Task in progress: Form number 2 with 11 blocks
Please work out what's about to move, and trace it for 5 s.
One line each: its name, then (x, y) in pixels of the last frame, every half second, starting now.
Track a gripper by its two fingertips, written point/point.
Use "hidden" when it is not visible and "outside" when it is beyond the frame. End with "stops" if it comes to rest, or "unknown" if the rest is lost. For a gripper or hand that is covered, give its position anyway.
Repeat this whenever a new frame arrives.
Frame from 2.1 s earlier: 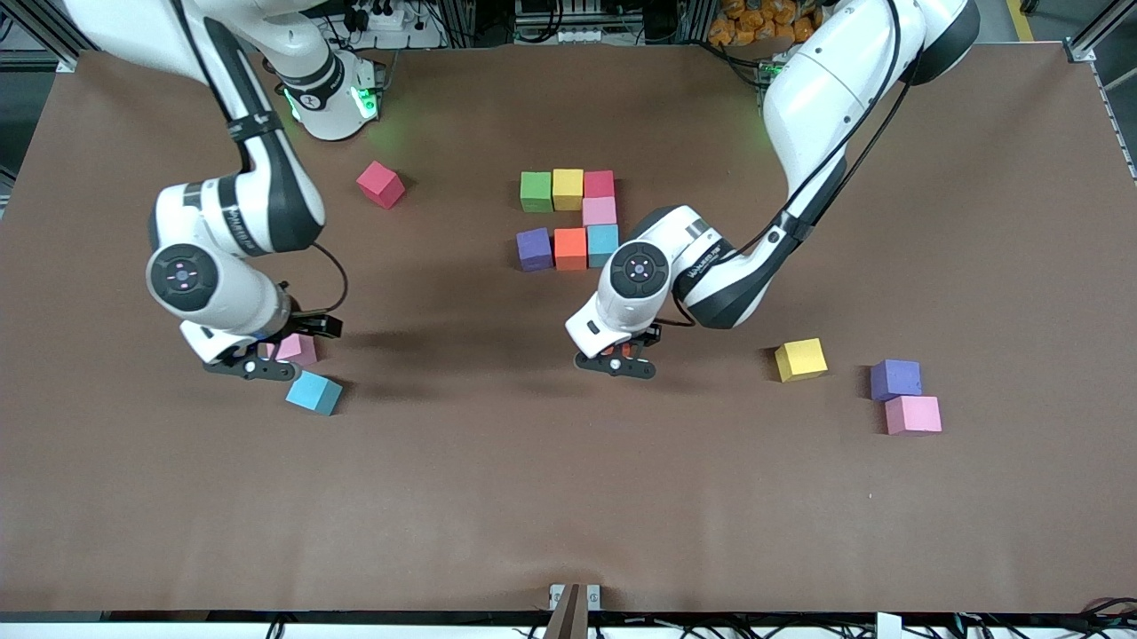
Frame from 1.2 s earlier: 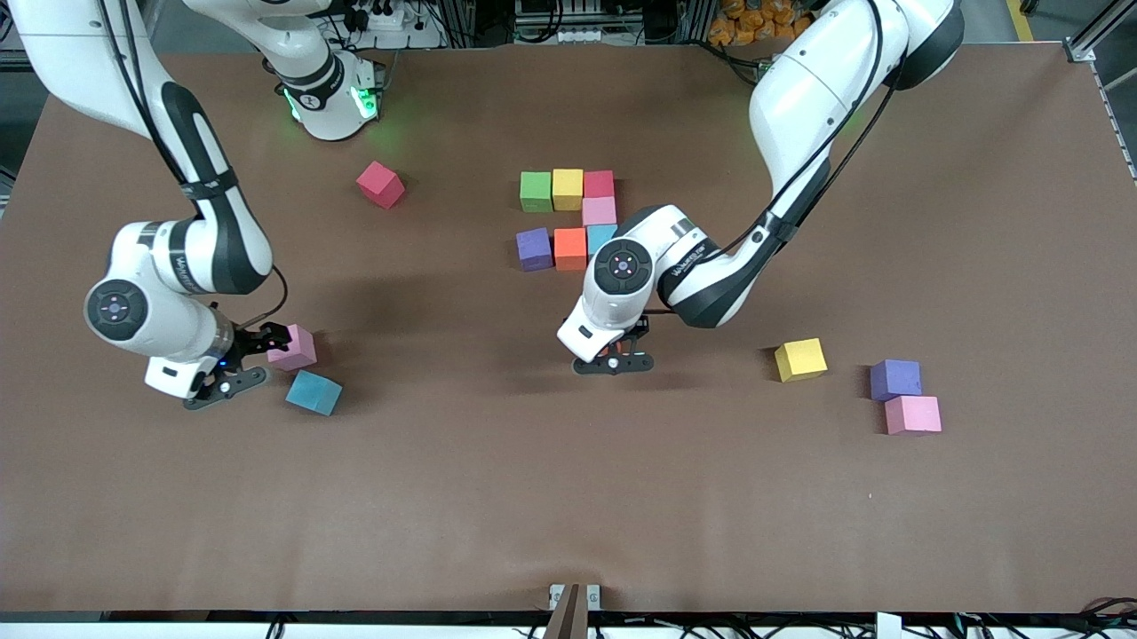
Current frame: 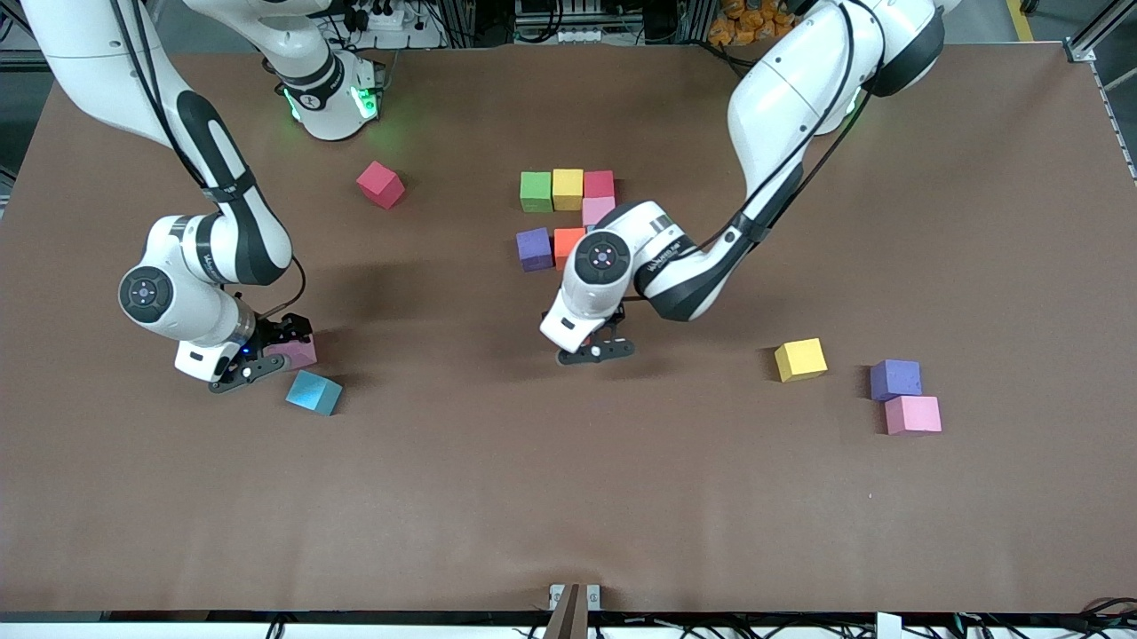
pink block: (291, 348) (290, 350) (287, 352) (303, 354) (326, 350) (330, 343) (335, 342) (350, 340) (371, 338) (396, 335) (423, 332)
orange block: (592, 327) (566, 308) (549, 293) (543, 288) (539, 284) stops
robot's left gripper: (564, 332)/(591, 328) (542, 313)/(569, 311) (531, 298)/(558, 297) (528, 294)/(555, 293) (526, 290)/(552, 290) (524, 287)/(551, 287) (523, 285)/(549, 285) (523, 284)/(549, 284) (515, 283)/(559, 283) (512, 285)/(557, 285) (530, 291)/(577, 288)
robot's right gripper: (259, 356)/(303, 338) (272, 352)/(299, 341) (264, 354)/(291, 342) (286, 355)/(311, 345) (307, 352)/(332, 340) (310, 344)/(334, 331) (313, 344)/(338, 331) (334, 339)/(358, 327) (351, 337)/(377, 327) (404, 329)/(430, 323) (415, 329)/(442, 324)

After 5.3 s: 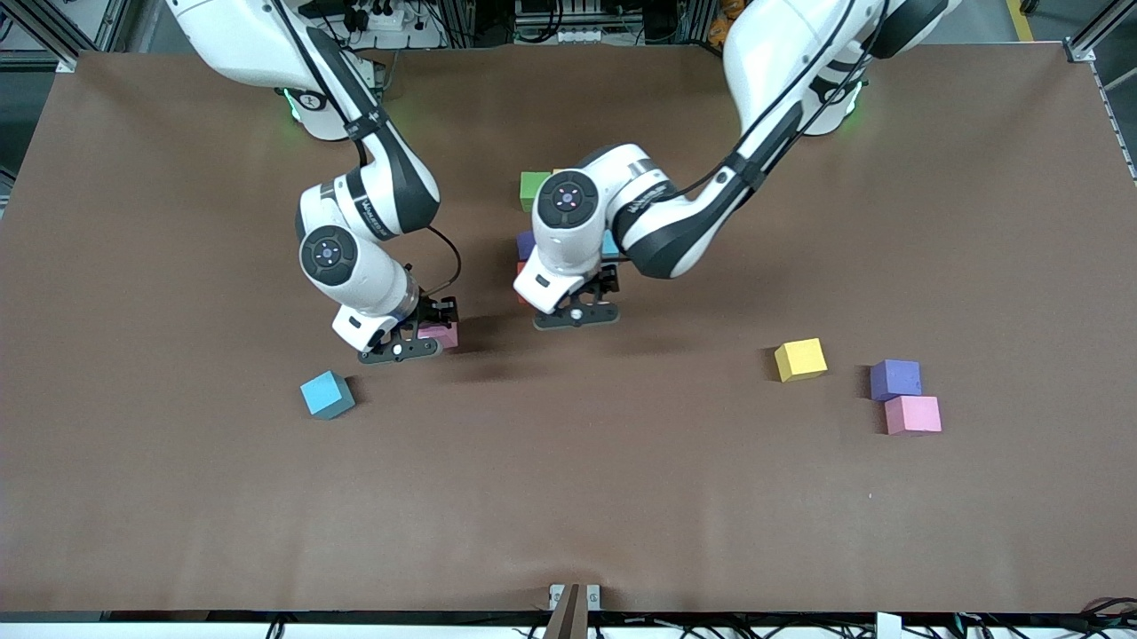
pink block: (437, 330) (493, 327) (533, 323) stops
yellow block: (801, 360) (801, 360) (801, 360) (801, 360) (801, 360) (801, 360) (801, 360) (801, 360) (801, 360) (799, 362) (778, 365)
robot's left gripper: (547, 301)/(597, 295) (624, 328)/(677, 320) (725, 344)/(779, 335) (770, 351)/(819, 339) (788, 357)/(835, 343) (786, 361)/(832, 348) (784, 362)/(829, 348) (784, 361)/(822, 350) (786, 361)/(817, 352) (789, 361)/(815, 354) (762, 363)/(789, 359)
robot's right gripper: (421, 327)/(447, 323) (476, 323)/(503, 322) (519, 326)/(545, 325) (522, 322)/(548, 321) (520, 317)/(546, 316) (520, 316)/(546, 314) (508, 314)/(553, 312) (507, 315)/(553, 312) (488, 322)/(537, 322) (402, 363)/(452, 363) (307, 380)/(358, 378)

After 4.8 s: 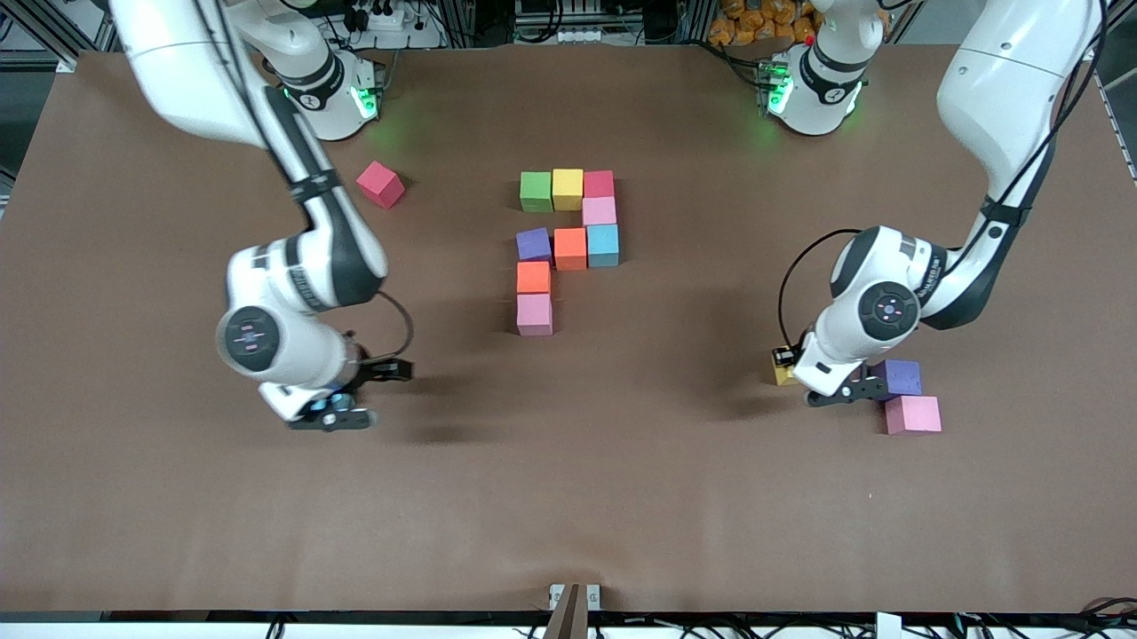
yellow block: (796, 364) (757, 365) (723, 362) (695, 356) (674, 348) (646, 328) (620, 316) (604, 316) (593, 311) (588, 310) (581, 312)
robot's left gripper: (783, 363)/(810, 358) (746, 361)/(774, 358) (714, 350)/(742, 353) (684, 339)/(712, 351) (670, 328)/(691, 348) (645, 308)/(659, 333) (624, 298)/(632, 323) (604, 299)/(610, 324) (593, 295)/(597, 319) (588, 293)/(591, 318) (579, 295)/(583, 320)
robot's right gripper: (349, 377)/(398, 376) (272, 372)/(324, 368) (244, 347)/(299, 341) (179, 302)/(241, 294) (145, 260)/(213, 251) (99, 249)/(173, 242) (85, 245)/(160, 239) (77, 253)/(151, 249) (81, 258)/(154, 255) (69, 262)/(143, 256) (70, 266)/(141, 259)

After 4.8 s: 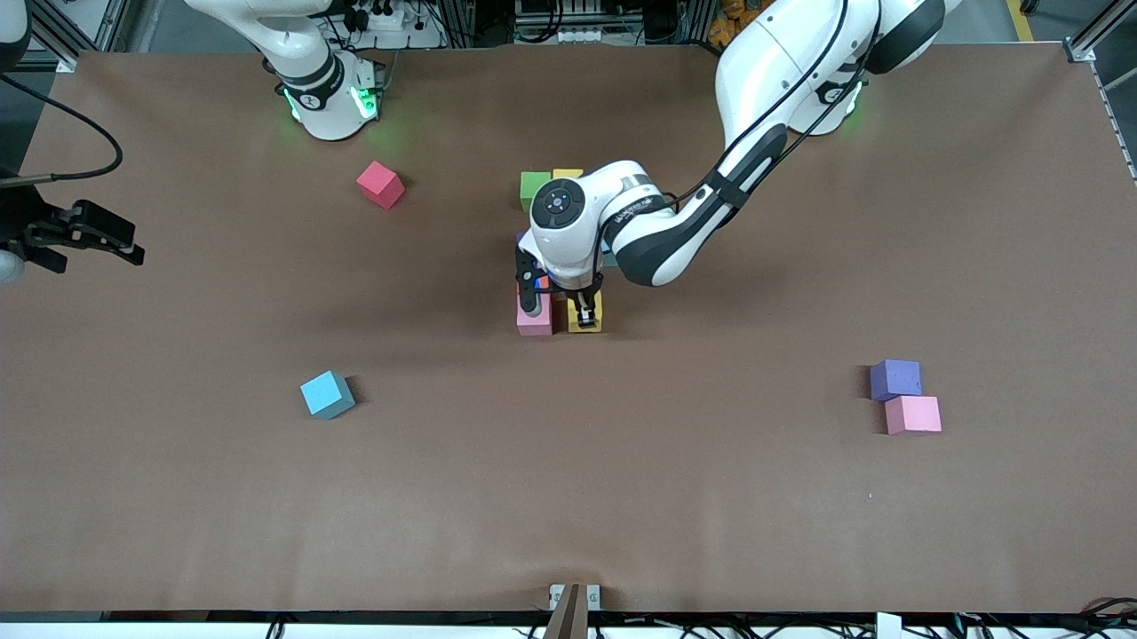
robot's left gripper: (584, 295)/(588, 320) (577, 296)/(581, 320) (575, 299)/(578, 323) (572, 299)/(576, 323) (573, 300)/(576, 324) (570, 298)/(573, 322) (569, 297)/(572, 323) (568, 288)/(574, 330) (568, 286)/(575, 329) (586, 289)/(601, 335) (743, 361)/(785, 403)

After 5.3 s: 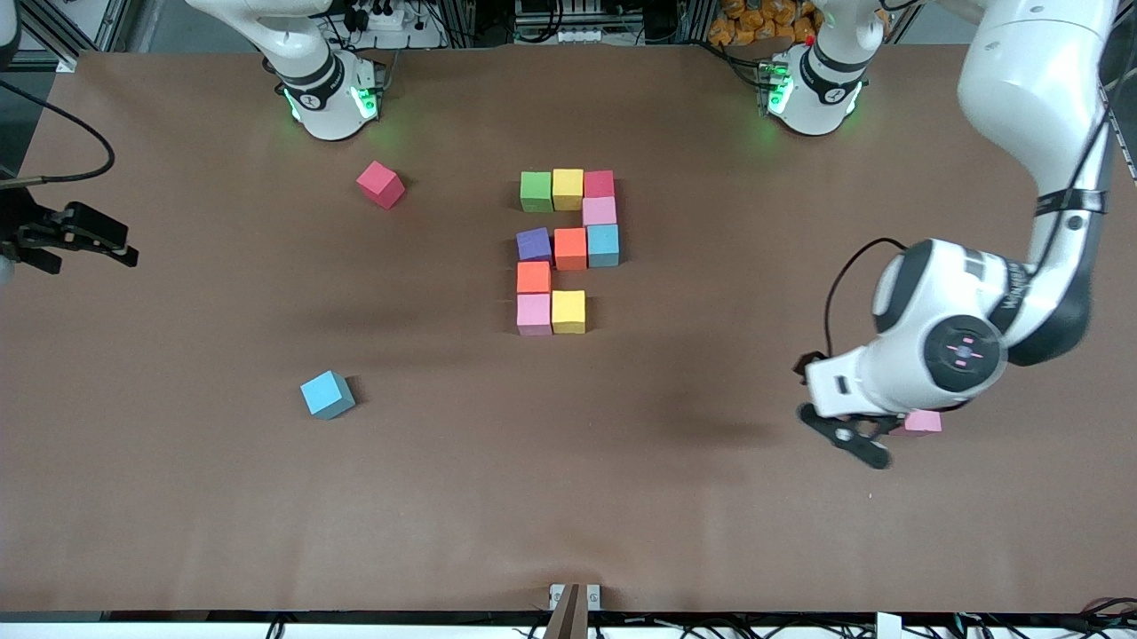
robot's left gripper: (810, 383)/(862, 414) (901, 395)/(958, 412) (890, 414)/(945, 417) (904, 424)/(959, 424) (911, 427)/(966, 426) (902, 428)/(956, 427) (896, 425)/(948, 425) (891, 421)/(943, 421) stops

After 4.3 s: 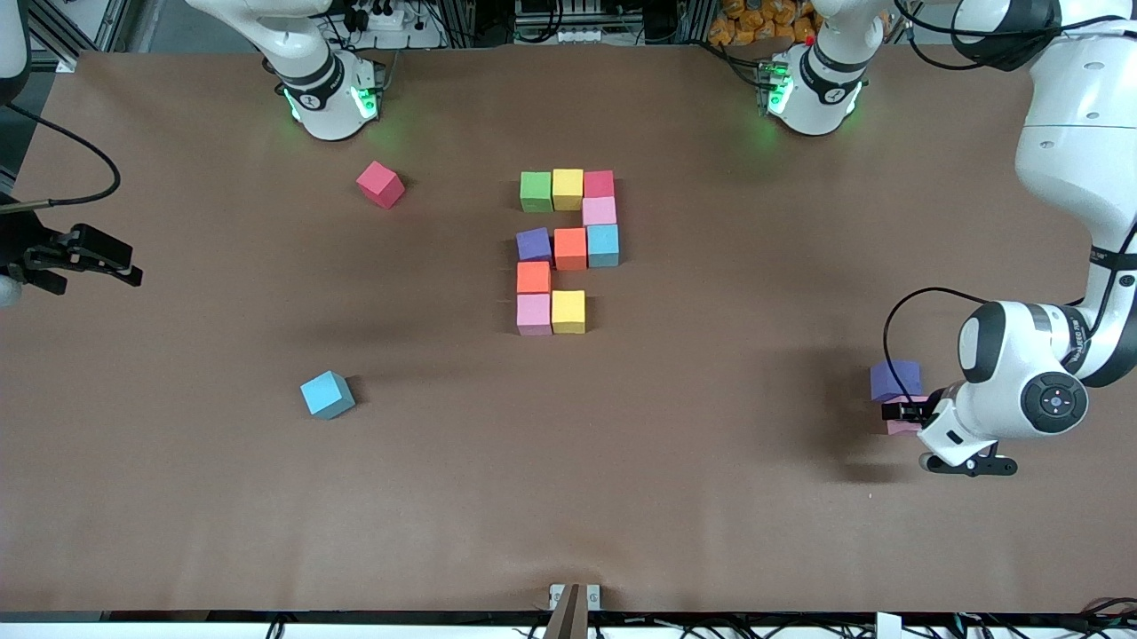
pink block: (913, 415) (915, 415) (916, 415) (913, 418) (906, 422) (897, 426) (868, 430) (836, 430) (791, 412) (723, 372) (682, 343)
robot's left gripper: (892, 416)/(944, 416) (890, 414)/(941, 415) (897, 414)/(938, 415) (903, 416)/(936, 416) (899, 419)/(932, 420) (883, 423)/(917, 426) (853, 425)/(886, 430) (824, 424)/(857, 436) (771, 403)/(801, 424) (709, 358)/(732, 384) (678, 326)/(692, 355)

